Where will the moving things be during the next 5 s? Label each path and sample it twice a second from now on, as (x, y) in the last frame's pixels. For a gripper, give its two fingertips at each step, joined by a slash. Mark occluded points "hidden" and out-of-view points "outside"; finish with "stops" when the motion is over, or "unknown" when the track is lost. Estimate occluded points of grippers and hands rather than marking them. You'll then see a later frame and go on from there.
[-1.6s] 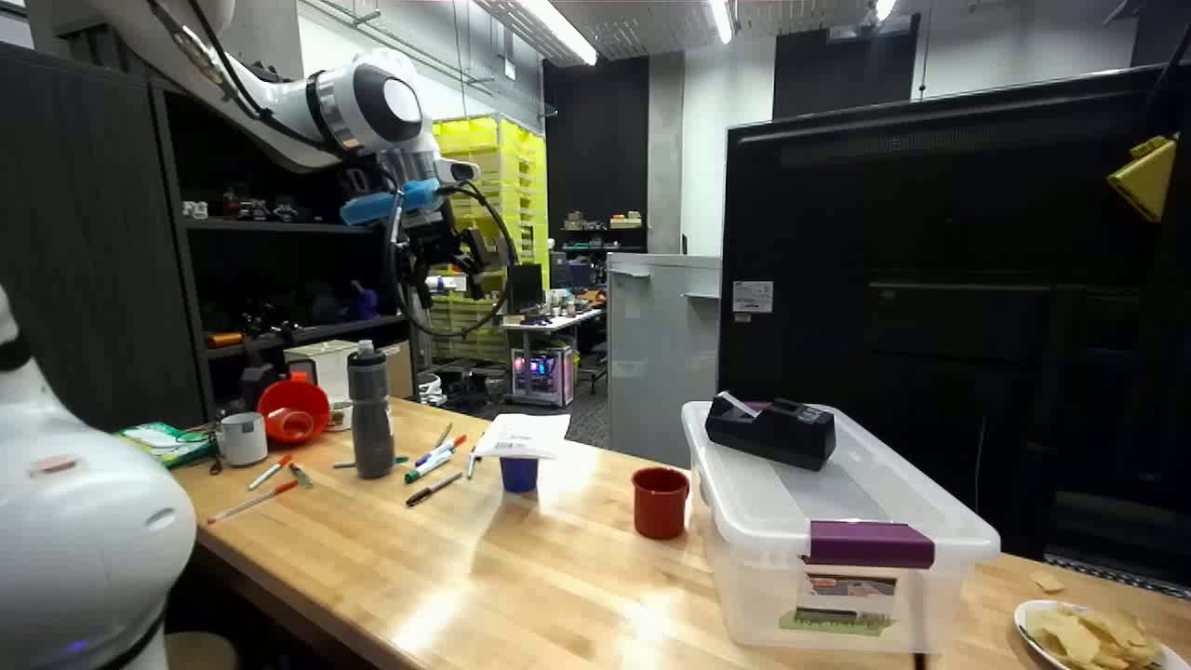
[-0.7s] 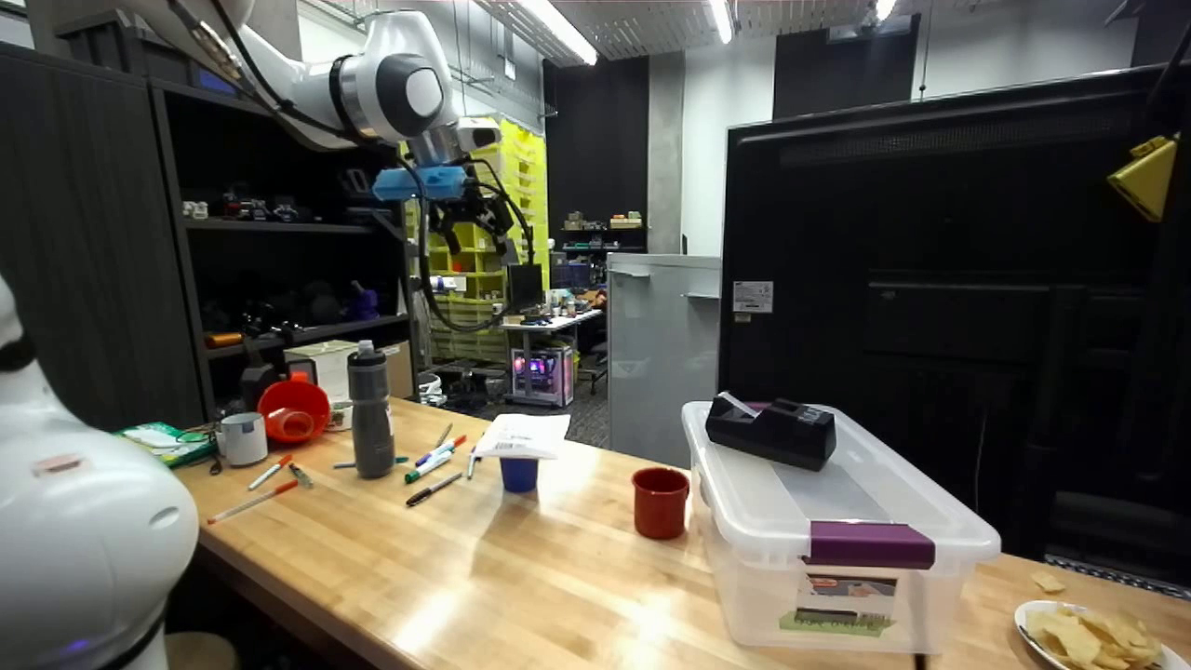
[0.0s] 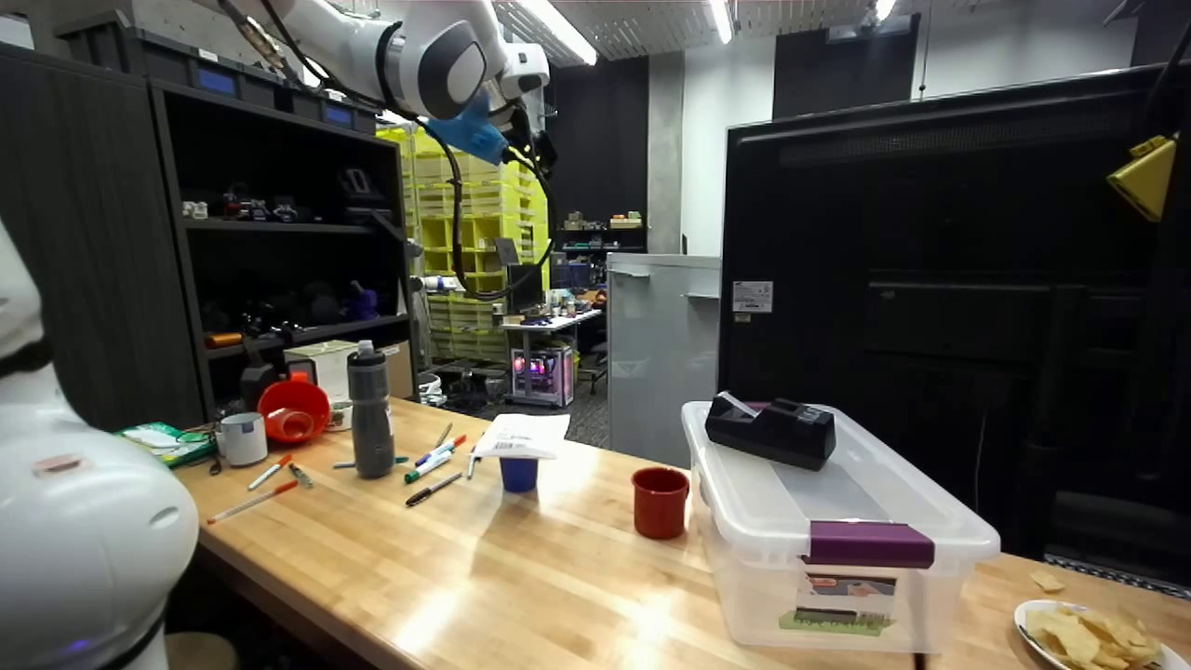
gripper: (550, 178)/(513, 162) (570, 153)/(540, 127) (570, 155)/(540, 130) (571, 157)/(540, 131) (592, 194)/(574, 161) (638, 250)/(631, 214) (657, 289)/(656, 252) (674, 297)/(673, 258) (690, 312)/(686, 270) (714, 307)/(709, 260) (709, 300)/(708, 251)

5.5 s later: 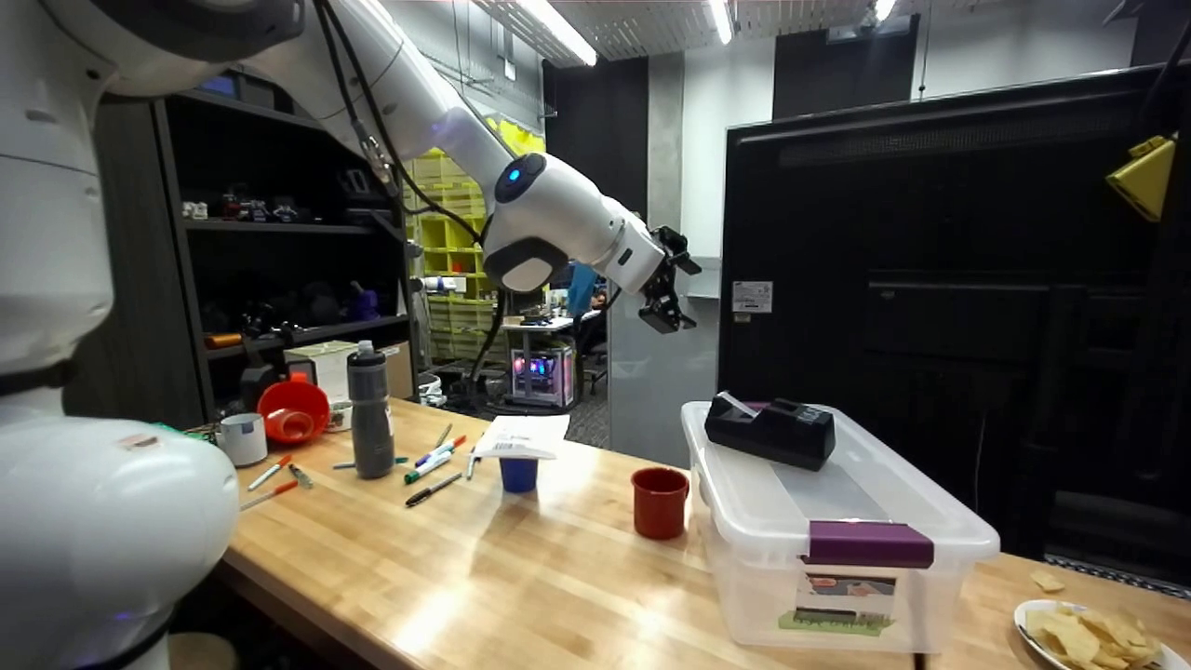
gripper: (691, 326)/(696, 277) (693, 371)/(704, 321) (687, 397)/(700, 347) (686, 412)/(702, 360) (685, 432)/(702, 379) (685, 426)/(703, 373) (685, 426)/(703, 373) (686, 427)/(703, 374) (690, 427)/(703, 375) (698, 402)/(701, 352) (711, 400)/(728, 346)

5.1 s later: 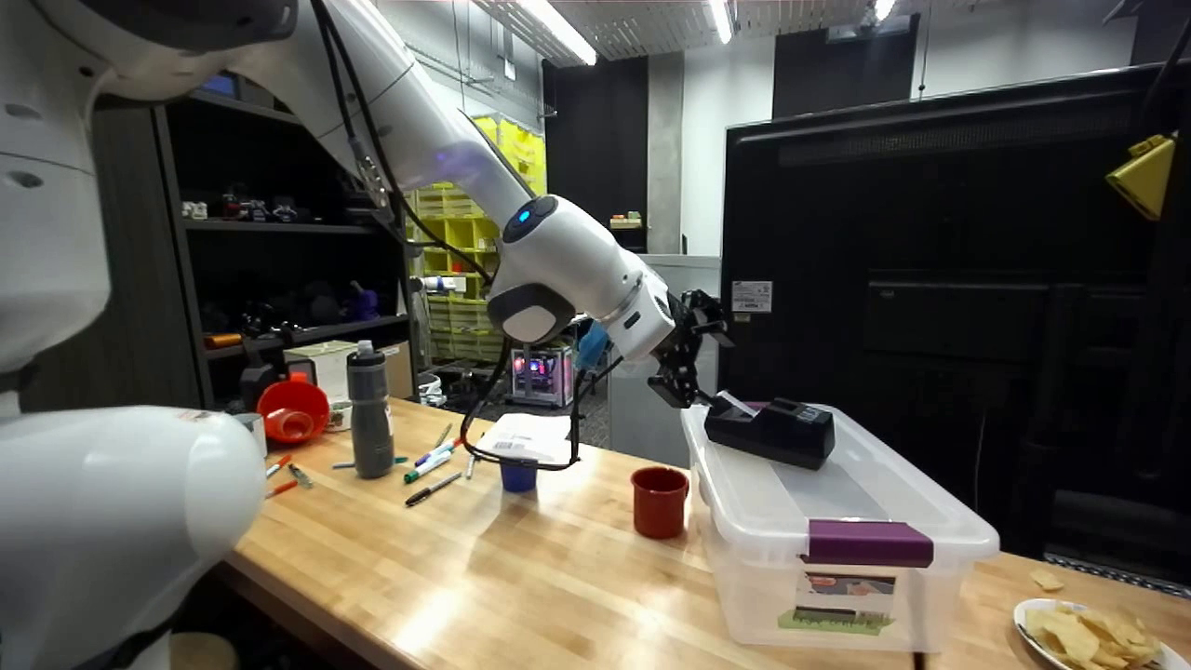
gripper: (712, 404)/(731, 349) (723, 433)/(752, 379) (732, 420)/(758, 366) (721, 366)/(732, 312) (663, 345)/(669, 293) (698, 357)/(708, 296) (725, 394)/(742, 331) (712, 387)/(730, 328) (769, 319)/(794, 257) (788, 301)/(815, 238) (792, 292)/(819, 230)

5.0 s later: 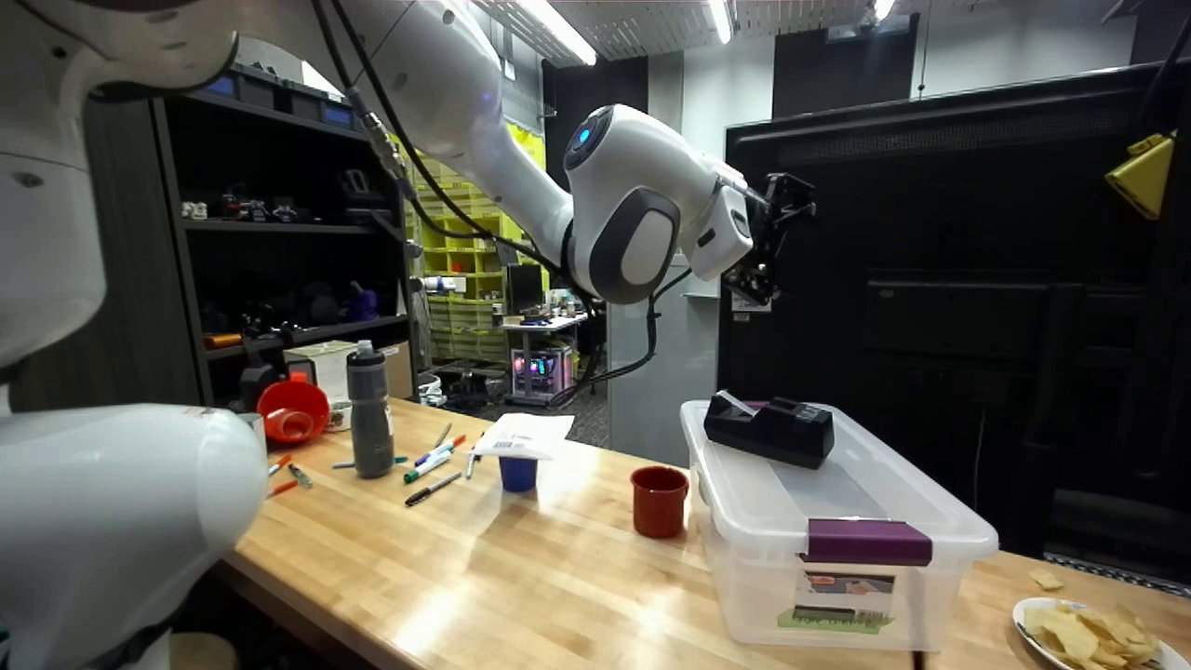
gripper: (792, 292)/(819, 230) (785, 330)/(814, 273) (771, 383)/(794, 331) (740, 338)/(753, 289) (744, 356)/(757, 307) (751, 379)/(766, 328) (745, 374)/(757, 324) (749, 367)/(760, 315) (771, 404)/(785, 347) (768, 425)/(783, 365) (746, 413)/(758, 356)

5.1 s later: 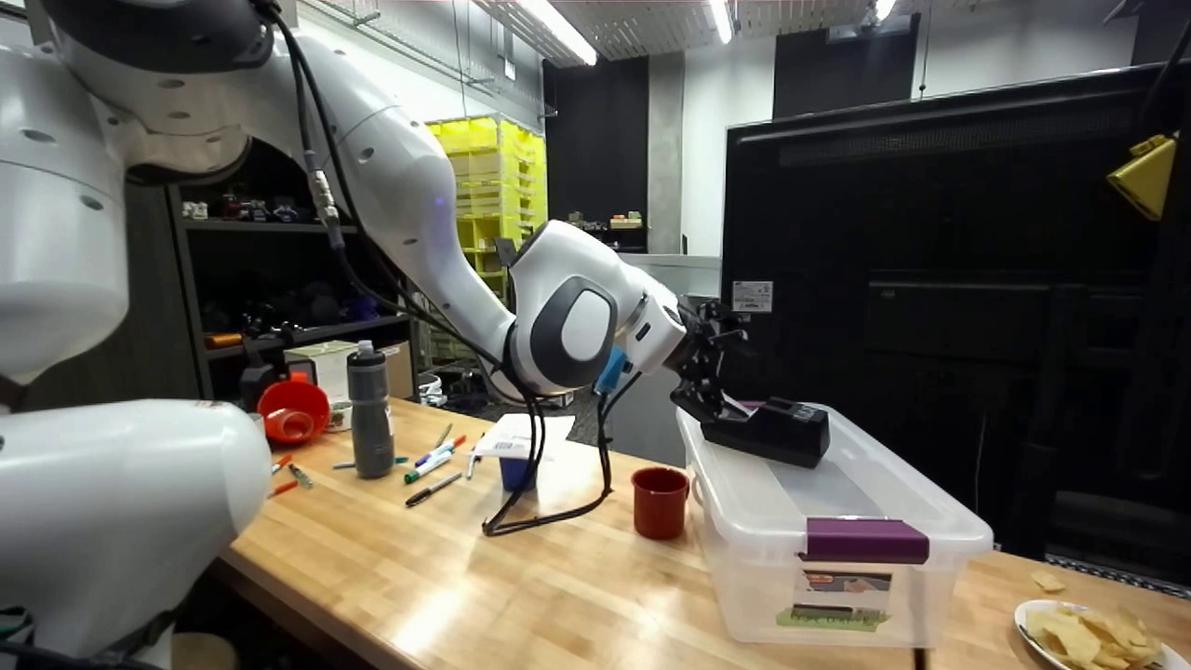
gripper: (742, 413)/(754, 356) (735, 422)/(748, 365) (725, 423)/(736, 367) (722, 418)/(730, 363) (725, 419)/(734, 362) (723, 423)/(733, 365) (719, 425)/(730, 367) stops

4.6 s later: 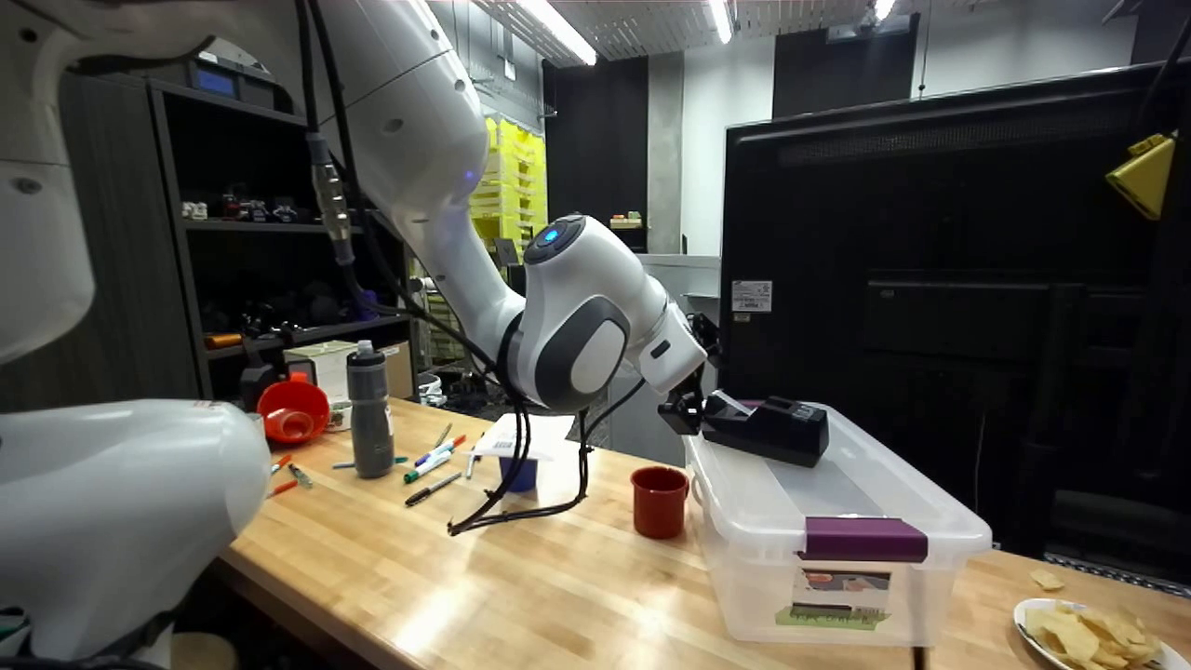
gripper: (712, 426)/(723, 370) (712, 426)/(723, 370) (712, 426)/(723, 370) (712, 426)/(723, 370) (713, 424)/(724, 368) (720, 408)/(730, 351) (719, 400)/(727, 344) (716, 403)/(726, 348) (732, 407)/(745, 350) (737, 409)/(753, 352) (739, 409)/(756, 353)

